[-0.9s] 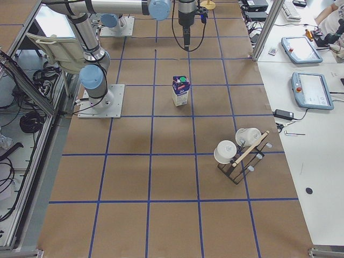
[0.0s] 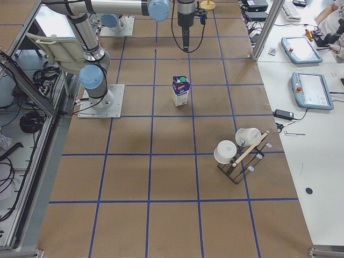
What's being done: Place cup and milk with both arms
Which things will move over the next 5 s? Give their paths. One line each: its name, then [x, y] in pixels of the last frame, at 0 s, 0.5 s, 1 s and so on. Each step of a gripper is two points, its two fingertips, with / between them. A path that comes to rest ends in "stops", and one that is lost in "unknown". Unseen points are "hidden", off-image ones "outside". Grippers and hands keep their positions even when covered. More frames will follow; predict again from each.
right gripper: [186, 52]/[186, 46] [186, 52]/[186, 46] [186, 53]/[186, 47] [186, 53]/[186, 47] [187, 53]/[187, 48] [188, 54]/[188, 48] [189, 59]/[189, 53] [190, 67]/[190, 61] [191, 75]/[191, 69] [188, 82]/[188, 75] [183, 86]/[183, 79]

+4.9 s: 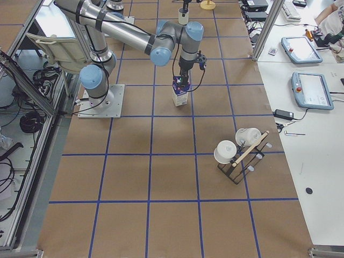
milk carton: [181, 91] [182, 90] [183, 89] [186, 87] [190, 84] [190, 79] [188, 70] [185, 62] [183, 59] [182, 57] [182, 57]
white cup: [183, 17] hidden hidden hidden [177, 54] stops
left gripper: [184, 16]/[184, 13] [183, 24]/[183, 21] [182, 32]/[182, 30] [180, 41]/[180, 39] [178, 51]/[178, 48] outside outside outside outside outside outside
right gripper: [183, 86]/[183, 79] [183, 83]/[184, 78] [184, 80]/[184, 76] [186, 77]/[186, 73] [190, 74]/[190, 70] [190, 68]/[190, 65] [187, 59]/[187, 56] [184, 50]/[184, 47] [183, 48]/[183, 44] stops

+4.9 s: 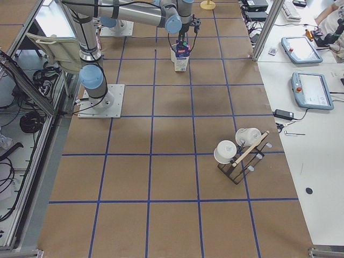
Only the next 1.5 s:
right gripper: [181, 47]/[181, 41] [186, 49]/[186, 43] [190, 51]/[190, 45] [193, 52]/[193, 46]

